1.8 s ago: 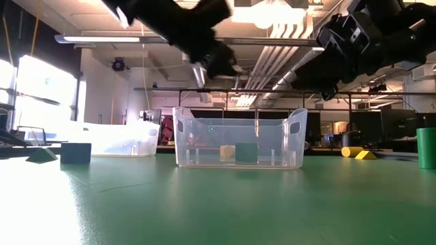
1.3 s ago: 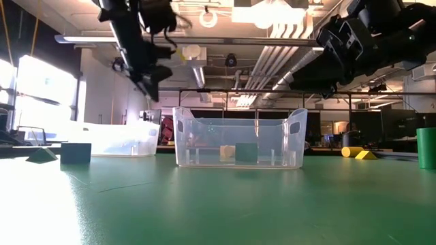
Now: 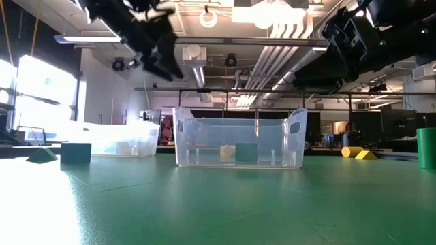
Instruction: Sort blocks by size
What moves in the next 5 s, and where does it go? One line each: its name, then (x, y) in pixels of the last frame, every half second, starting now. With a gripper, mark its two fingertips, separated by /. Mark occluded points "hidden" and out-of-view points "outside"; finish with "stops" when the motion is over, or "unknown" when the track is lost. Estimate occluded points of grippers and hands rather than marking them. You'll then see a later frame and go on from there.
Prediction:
robot's left gripper: (175, 80)/(184, 78) (192, 64)/(199, 60) (192, 64)/(199, 59) (192, 64)/(199, 60) (192, 65)/(199, 60) (192, 64)/(199, 60) (194, 56)/(199, 47) (183, 36)/(189, 22) (177, 33)/(184, 19) stops
robot's right gripper: (294, 76)/(292, 84) (319, 70)/(313, 78) (357, 63)/(353, 70) (399, 65)/(392, 72) outside outside outside outside outside outside outside

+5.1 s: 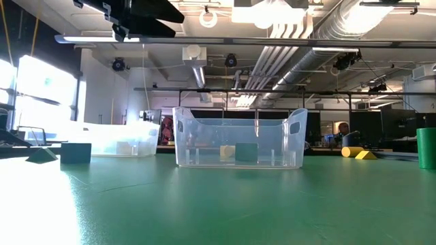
large yellow cube: hidden hidden hidden hidden hidden (312, 91) (247, 85) (281, 153) stops
robot's left gripper: (177, 33)/(184, 20) (177, 33)/(184, 20) (177, 33)/(185, 20) (177, 33)/(185, 20) (177, 33)/(185, 20) (177, 33)/(185, 20) (179, 45)/(187, 32) (176, 44)/(184, 26) (149, 14)/outside (144, 5)/outside (81, 93)/(91, 96)
robot's right gripper: outside outside outside outside outside (306, 99)/(299, 95) (239, 88)/(239, 90) (241, 90)/(241, 96) (239, 39)/(233, 52) (221, 59)/(212, 71) (220, 58)/(211, 70)

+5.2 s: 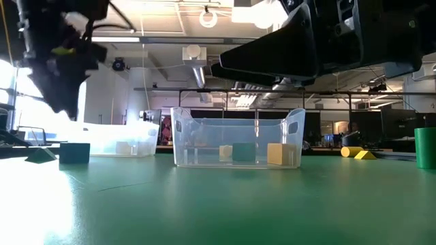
green triangular block: (42, 156) (42, 156) (42, 156) (82, 125) (115, 104) (118, 119) (121, 137) (123, 150) stops
robot's left gripper: (60, 112)/(71, 117) (35, 133)/(46, 139) (34, 155)/(44, 161) (54, 149)/(58, 151) (111, 103)/(116, 105) (115, 121)/(121, 122) (117, 129)/(125, 130) (124, 126)/(135, 127) (150, 115)/(160, 115) (164, 100)/(172, 100) (185, 77)/(192, 72)
robot's right gripper: (222, 63)/(212, 73) (221, 27)/(210, 45) outside outside outside outside outside outside outside (307, 18)/(303, 29) (240, 66)/(246, 76)

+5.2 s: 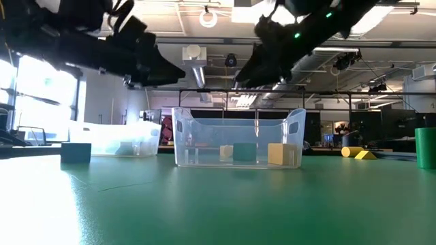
yellow cylinder: (233, 151) (233, 151) (233, 151) (233, 151) (249, 151) (272, 151) (293, 152) (314, 152) (325, 152) hidden hidden
robot's left gripper: (179, 80)/(186, 75) (185, 67)/(192, 65) (188, 60)/(193, 55) (187, 61)/(192, 56) (187, 61)/(192, 57) (187, 62)/(192, 58) (187, 66)/(192, 62) (187, 66)/(192, 62) (187, 66)/(192, 62) (186, 67)/(192, 63) (198, 48)/(202, 42)
robot's right gripper: (236, 81)/(245, 88) (232, 116)/(239, 119) (231, 137)/(233, 134) (234, 142)/(232, 139) (236, 153)/(234, 151) (248, 145)/(247, 144) (281, 141)/(290, 142) (309, 158)/(317, 158) (310, 159)/(315, 160) (250, 108)/(252, 111) (227, 38)/(227, 44)

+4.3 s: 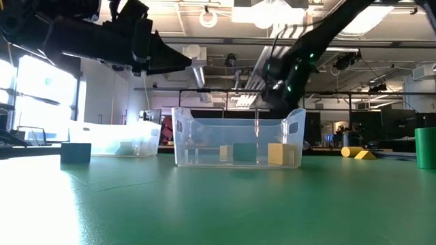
yellow cylinder: hidden hidden (234, 41) (234, 41) (235, 41) (190, 22) (158, 4) (167, 0) (184, 0) (198, 0) (199, 0)
robot's left gripper: (186, 67)/(192, 63) (190, 58)/(194, 53) (220, 49)/(224, 41) (240, 44)/(247, 33) (246, 36)/(249, 31) (212, 29)/(215, 25) outside outside outside outside outside
robot's right gripper: (270, 134)/(273, 135) (232, 64)/(232, 69) (227, 21)/(225, 28) (227, 21)/(225, 29) (228, 23)/(226, 31) (231, 18)/(226, 32) (239, 13)/(228, 25) (194, 5)/(189, 22) (191, 1)/(188, 9) (192, 3)/(189, 12) outside/(188, 13)

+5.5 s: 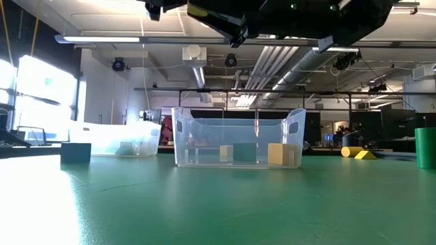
yellow cylinder: (199, 0) (199, 14) (199, 16) (192, 14) (157, 0) hidden hidden hidden hidden hidden hidden
robot's left gripper: outside (200, 3)/outside (207, 8)/outside (210, 2)/outside outside outside outside outside outside outside outside
robot's right gripper: outside/(188, 9) (189, 24)/(189, 31) (189, 26)/(189, 34) (190, 32)/(190, 41) (191, 51)/(194, 65) (190, 42)/(192, 57) (189, 32)/(190, 50) (188, 27)/(190, 46) (178, 12)/(176, 34) outside/(92, 13) outside

